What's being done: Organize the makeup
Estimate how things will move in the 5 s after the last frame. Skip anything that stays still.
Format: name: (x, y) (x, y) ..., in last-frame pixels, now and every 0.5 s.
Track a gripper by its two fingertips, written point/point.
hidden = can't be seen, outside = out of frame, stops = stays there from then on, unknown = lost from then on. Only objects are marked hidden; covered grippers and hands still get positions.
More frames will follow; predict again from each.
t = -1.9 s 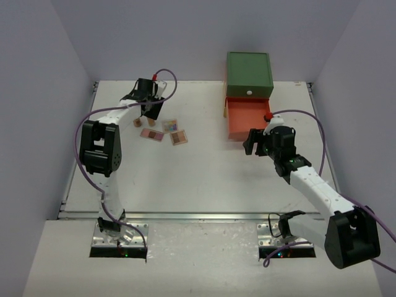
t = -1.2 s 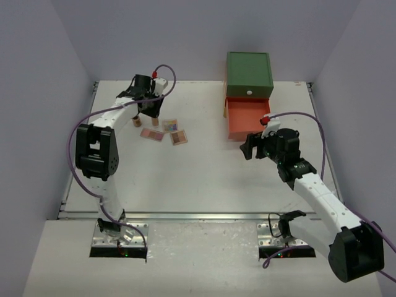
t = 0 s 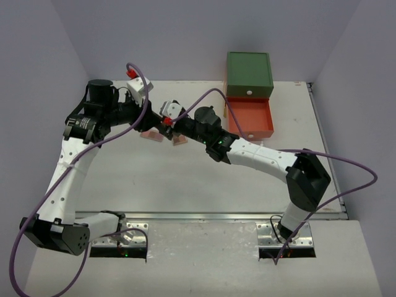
small foundation bottle with black cap: hidden hidden hidden hidden hidden hidden (137, 121) (137, 123) (139, 107) (145, 108) hidden
robot's left gripper: (157, 116)/(161, 120) (147, 105)/(163, 121) (134, 106)/(155, 118) (127, 110)/(148, 121) (123, 112)/(142, 122) (127, 116)/(144, 123) (134, 115)/(141, 117) (136, 116)/(141, 118) (135, 98)/(141, 100) (143, 100)/(149, 103) (147, 111)/(152, 114)
robot's right gripper: (153, 125)/(160, 110) (158, 125)/(161, 118) (231, 107)/(237, 105) (247, 115)/(253, 114) (244, 120)/(256, 118) (244, 110)/(258, 108) (242, 113)/(257, 110) (243, 110)/(258, 106) (206, 131)/(218, 116) (160, 139)/(168, 117) (142, 126)/(150, 107)

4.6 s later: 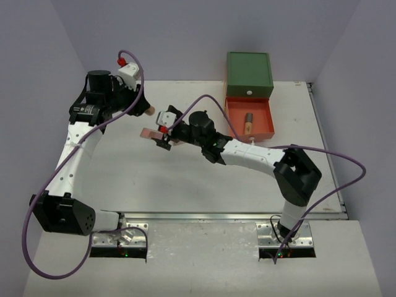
beige foundation tube with gray cap: (249, 124) (249, 124) (249, 124) (249, 124) hidden (247, 124) (247, 124) (247, 124) (247, 126) (246, 128) (241, 129)
small foundation bottle with black cap: (147, 109) hidden hidden (163, 117) hidden hidden hidden hidden hidden (235, 132) (235, 132)
robot's left gripper: (144, 101)/(149, 104) (148, 112)/(152, 114) (148, 110)/(153, 113) (140, 105)/(158, 116) (135, 101)/(154, 110) (134, 104)/(154, 114) (134, 107)/(154, 116) stops
robot's right gripper: (152, 137)/(159, 116) (142, 125)/(150, 108) (145, 120)/(148, 112) (153, 123)/(157, 116) (214, 116)/(221, 112) (240, 117)/(248, 116) (237, 118)/(244, 117) (236, 120)/(243, 119) (235, 122)/(244, 121) (235, 121)/(244, 120) (239, 113)/(250, 112)

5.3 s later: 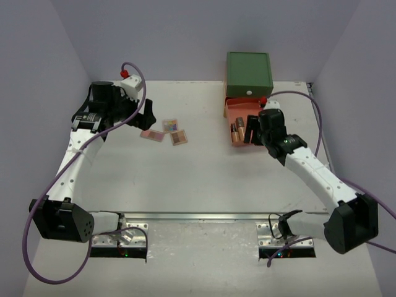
beige foundation tube with gray cap: (241, 129) (241, 129) (241, 129) (241, 129) hidden (241, 129) (241, 129) (241, 128) (241, 128) (241, 123) (241, 119)
small foundation bottle with black cap: (235, 132) (235, 132) (235, 132) (235, 132) (235, 132) (235, 132) (235, 132) (235, 132) (235, 132) (235, 127) (235, 124)
orange drawer: (249, 121) (249, 121) (249, 121) (249, 121) (249, 121) (249, 121) (249, 121) (249, 121) (249, 120) (250, 116) (250, 113)
robot's right gripper: (246, 134)/(261, 135) (250, 145)/(260, 150) (248, 137)/(264, 132) (248, 148)/(250, 131) (247, 145)/(246, 130) (245, 142)/(244, 132) (247, 144)/(246, 135) (246, 141)/(246, 137) (247, 140)/(247, 140) (246, 135)/(246, 135) (247, 129)/(247, 129)

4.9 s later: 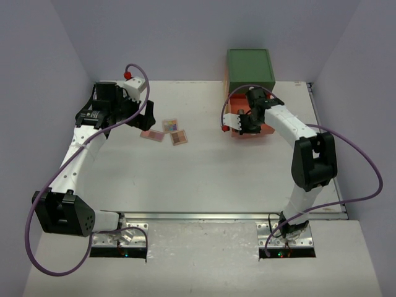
beige foundation tube with gray cap: (241, 120) (241, 115) (241, 111) hidden hidden (239, 93) hidden hidden hidden hidden hidden
small foundation bottle with black cap: (235, 124) hidden hidden hidden hidden (232, 95) hidden hidden hidden hidden hidden
orange drawer: (251, 114) (250, 109) (249, 104) (248, 98) (248, 94) (248, 94) (248, 93) (248, 90) stops
robot's right gripper: (247, 131)/(247, 131) (247, 123)/(247, 123) (246, 116)/(246, 114) (245, 101)/(245, 96) (244, 104)/(246, 98) (239, 100)/(245, 96) (236, 107)/(240, 107) (235, 95)/(238, 95) (235, 94)/(239, 95) (246, 103)/(255, 107) (241, 101)/(251, 103)

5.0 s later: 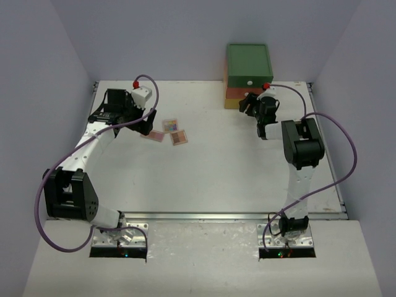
yellow drawer: (246, 100) (246, 100) (246, 100) (246, 100) (246, 100) (246, 100) (246, 103) (247, 113) (247, 118) stops
robot's left gripper: (135, 117)/(153, 128) (136, 118)/(153, 128) (136, 118)/(153, 128) (136, 118)/(153, 128) (135, 120)/(153, 130) (136, 120)/(153, 130) (136, 121)/(153, 131) (136, 121)/(153, 132) (135, 124)/(152, 135) (117, 129)/(135, 135) (111, 139)/(130, 144)
robot's right gripper: (241, 101)/(251, 103) (242, 101)/(250, 104) (243, 102)/(249, 105) (242, 103)/(246, 106) (242, 103)/(246, 105) (243, 104)/(245, 105) (244, 107)/(247, 107) (245, 127)/(248, 127) (239, 131)/(256, 136) (191, 120)/(211, 114) (170, 147)/(187, 138)

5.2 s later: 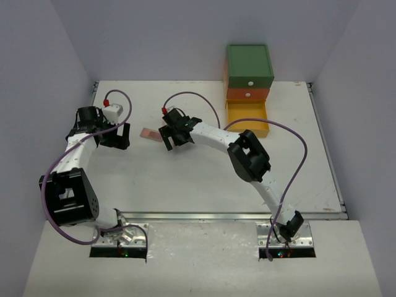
square brown eyeshadow palette: (179, 137) (179, 137) (180, 136) (182, 139) (184, 142) (186, 145) (187, 142) (187, 139) hidden hidden (239, 121)
robot's left gripper: (111, 138)/(130, 144) (111, 138)/(129, 144) (110, 138)/(129, 144) (111, 138)/(129, 144) (112, 139)/(130, 145) (112, 139)/(130, 145) (112, 139)/(130, 144) (112, 139)/(130, 144) (112, 138)/(130, 144) (114, 140)/(132, 146) (132, 132)/(148, 143)
robot's right gripper: (170, 146)/(187, 138) (173, 140)/(190, 135) (172, 138)/(188, 133) (175, 138)/(186, 134) (178, 143)/(189, 139) (179, 147)/(190, 142) (178, 145)/(188, 140) (183, 133)/(194, 129) (230, 105)/(242, 103) (233, 118)/(244, 116) (231, 119)/(247, 117)

